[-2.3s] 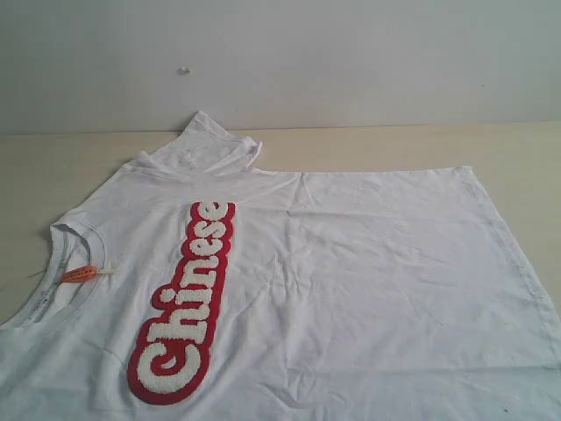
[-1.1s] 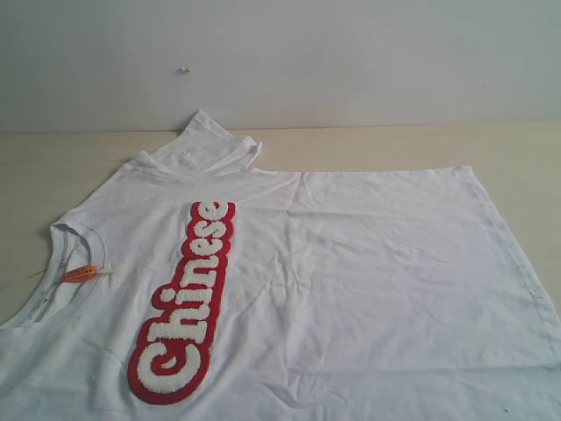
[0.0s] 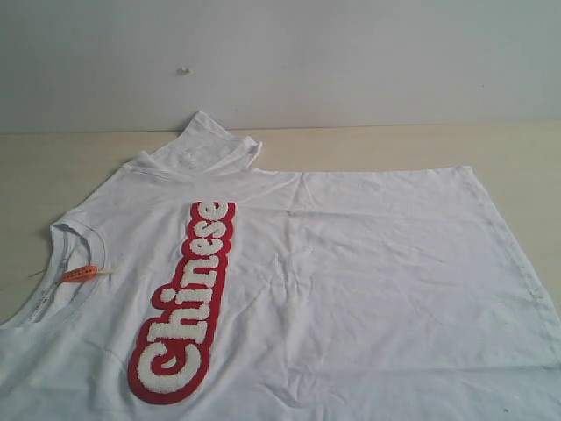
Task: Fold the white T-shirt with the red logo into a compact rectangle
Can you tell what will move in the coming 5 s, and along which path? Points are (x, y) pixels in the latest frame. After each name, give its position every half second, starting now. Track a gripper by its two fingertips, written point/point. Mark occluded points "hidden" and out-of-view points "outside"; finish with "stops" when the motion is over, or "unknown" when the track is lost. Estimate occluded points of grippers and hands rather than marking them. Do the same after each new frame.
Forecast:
robot's left gripper: outside outside outside (58, 188)/(58, 189) (67, 253)/(66, 253) (100, 248)/(87, 294) (105, 238)/(97, 303) (106, 235)/(98, 300) (58, 238)/(26, 308) (63, 224)/(31, 294) (80, 216)/(53, 286)
robot's right gripper: outside outside (556, 22)/(556, 21) (494, 183)/(494, 182) (466, 254)/(466, 254) (442, 243)/(442, 239) (438, 268)/(440, 205) (434, 268)/(449, 199) (464, 257)/(457, 179) (463, 289)/(452, 216) (506, 311)/(488, 241)

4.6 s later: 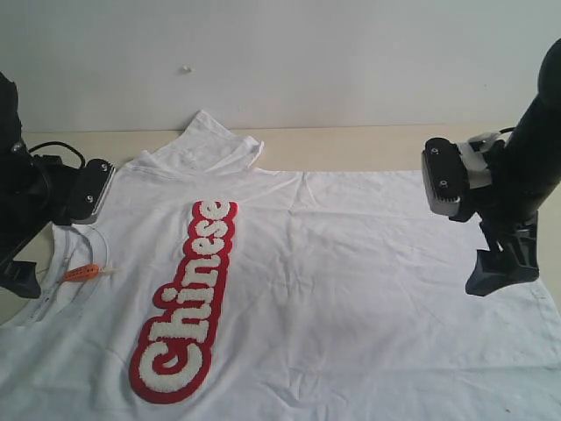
white T-shirt with red logo: (285, 300) (285, 300) (285, 300) (285, 300) (284, 302) (284, 302) (284, 302) (284, 302) (287, 303) (284, 305) (267, 289)
robot's left gripper: (66, 225)/(34, 294) (83, 216)/(57, 286) (93, 230)/(71, 297) (97, 244)/(76, 310) (74, 233)/(64, 296) (84, 246)/(64, 309) (94, 256)/(67, 320) (103, 250)/(81, 314) (107, 252)/(79, 316) (89, 287)/(87, 290) (56, 252)/(55, 255)
robot's right gripper: (470, 295)/(457, 222) (504, 316)/(487, 246) (493, 312)/(480, 244) (493, 318)/(479, 250) (495, 318)/(479, 250) (496, 317)/(478, 249) (496, 317)/(478, 249) (496, 317)/(478, 249) (502, 329)/(478, 262) (489, 297)/(485, 285) (501, 254)/(500, 252)

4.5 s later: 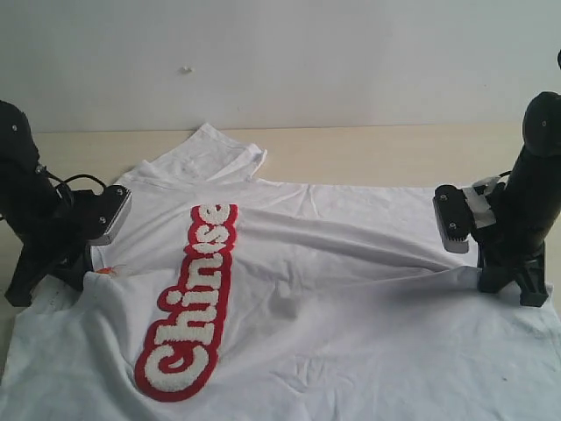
white T-shirt with red logo: (284, 305) (267, 289) (250, 272) (237, 254) (237, 228) (241, 279) (241, 285) (230, 248) (225, 215) (227, 186) (267, 289)
robot's left gripper: (89, 287)/(87, 290) (56, 252)/(55, 255) outside outside outside outside outside outside outside outside outside
robot's right gripper: (489, 297)/(485, 285) (501, 254)/(500, 252) (517, 181)/(516, 179) outside outside outside (513, 224)/(513, 222) (511, 190)/(511, 187) outside outside (546, 138)/(547, 135)

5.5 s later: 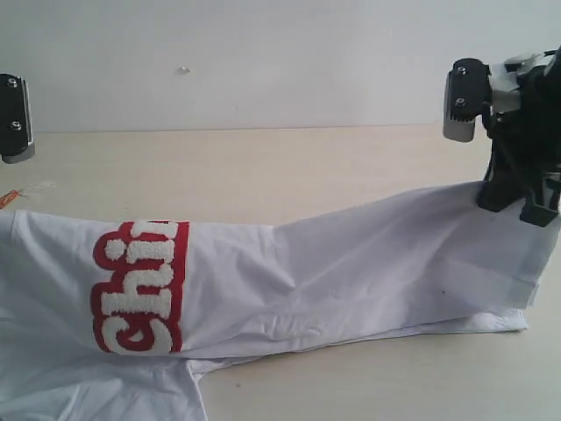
white T-shirt with red logo: (232, 296) (228, 274) (232, 282) (232, 282) (233, 278) (234, 273) (236, 269) (237, 266) stops
robot's left gripper: outside (23, 201)/(24, 203) (62, 216)/(63, 219) (61, 174)/(85, 220) (16, 153)/(47, 190) (41, 178)/(43, 179) (97, 212)/(98, 213) (75, 196)/(97, 209) (38, 177)/(71, 189) (47, 317)/(51, 315) (17, 393)/(86, 365)
robot's right gripper: (484, 209)/(484, 206) (449, 189)/(449, 187) (434, 198)/(435, 193) (427, 213)/(440, 168) (421, 183)/(439, 139) (420, 178)/(442, 136) (446, 174)/(474, 135) (471, 176)/(507, 153) (475, 154)/(475, 154) (430, 157)/(430, 157) (410, 148)/(411, 148)

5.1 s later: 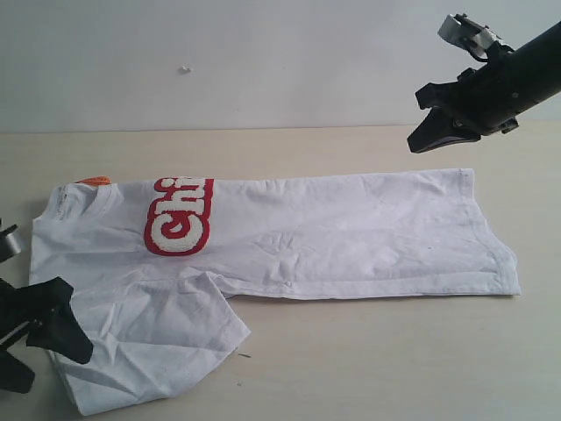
white T-shirt with red logo: (238, 263) (240, 261) (285, 235) (280, 240) (280, 240) (280, 240) (280, 240) (279, 239) (279, 239) (279, 239) (284, 239)
robot's left gripper: (35, 386)/(94, 358) (105, 380)/(139, 361) (154, 200)/(154, 198) (130, 222)/(140, 168) (128, 246)/(128, 245) (143, 270)/(144, 270) (165, 236)/(165, 236) (153, 191)/(153, 191) (3, 253)/(44, 232) outside/(46, 271) (88, 297)/(121, 269)
robot's right gripper: (409, 147)/(410, 148) (408, 146)/(408, 146) (408, 145)/(408, 145) (413, 150)/(414, 150) (414, 151)/(414, 151) (412, 150)/(413, 150) (412, 150)/(412, 150) (414, 156)/(415, 156) (418, 160)/(418, 160) (412, 158)/(413, 158) (412, 158)/(412, 158)

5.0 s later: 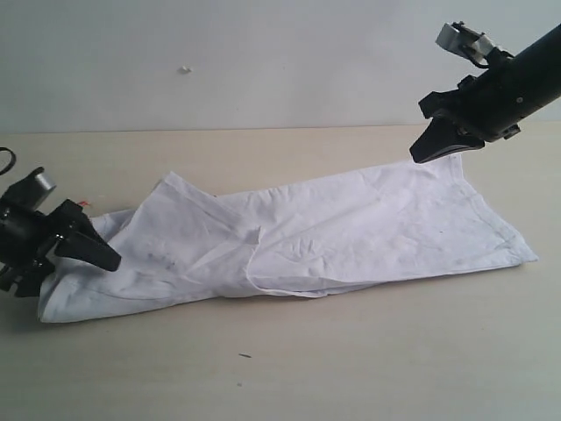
white T-shirt with red logo: (284, 239) (275, 244) (224, 239) (294, 241) (333, 254) (349, 259) (355, 276) (340, 281) (304, 279) (282, 278) (282, 278)
robot's left gripper: (88, 297)/(121, 269) (76, 308)/(83, 304) (46, 185)/(51, 180) (263, 154)/(269, 149) (385, 227)/(413, 216) (309, 250)/(359, 245) (315, 300)/(333, 302) (285, 306)/(316, 310) (220, 297)/(250, 302) (208, 272)/(250, 285) (183, 179)/(225, 189)
robot's right gripper: (412, 158)/(412, 158) (412, 159)/(412, 159) (412, 159)/(412, 159) (410, 156)/(410, 156) (410, 151)/(410, 151) (415, 158)/(416, 158) (365, 217)/(366, 217) (408, 274)/(408, 274) (394, 273)/(395, 273) (392, 275)/(392, 275) (391, 245)/(391, 245)

